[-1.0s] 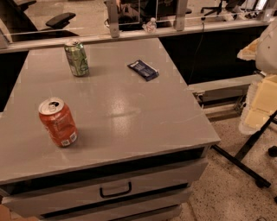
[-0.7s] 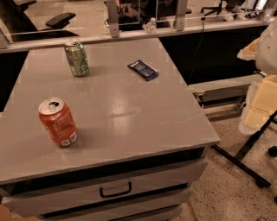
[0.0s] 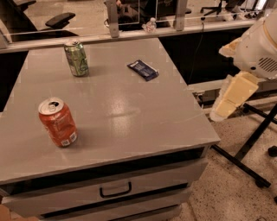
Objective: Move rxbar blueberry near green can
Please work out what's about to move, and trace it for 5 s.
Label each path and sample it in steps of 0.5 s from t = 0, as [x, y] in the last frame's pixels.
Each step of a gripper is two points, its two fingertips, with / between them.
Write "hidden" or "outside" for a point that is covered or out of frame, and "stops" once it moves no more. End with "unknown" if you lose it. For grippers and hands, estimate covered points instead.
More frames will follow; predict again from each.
dark blue rxbar blueberry bar: [143, 70] [143, 70] [143, 70] [143, 70] [143, 70] [143, 70] [143, 70] [143, 70] [143, 70] [143, 70] [137, 68]
robot gripper: [215, 117]/[220, 51] [194, 105]/[210, 48] [180, 92]/[205, 43] [176, 91]/[203, 45] [165, 89]/[197, 49] [154, 86]/[186, 52] [145, 86]/[174, 54] [138, 86]/[167, 56] [134, 82]/[162, 57] [138, 72]/[151, 61] [134, 69]/[143, 61]

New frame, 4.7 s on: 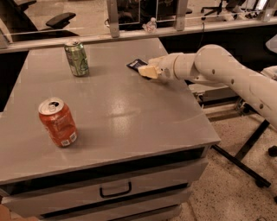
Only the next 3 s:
dark blue rxbar blueberry bar: [142, 69] [134, 67] [118, 67] [105, 67] [100, 68] [99, 69] [97, 70]
green can: [77, 59] [77, 59] [77, 59] [76, 59] [73, 60] [71, 61] [68, 63]
robot gripper: [139, 70]/[149, 62] [132, 68]/[140, 60] [117, 68]/[124, 60] [105, 67]/[111, 59] [103, 68]/[113, 56] [105, 69]/[123, 51] [108, 71]/[133, 47]

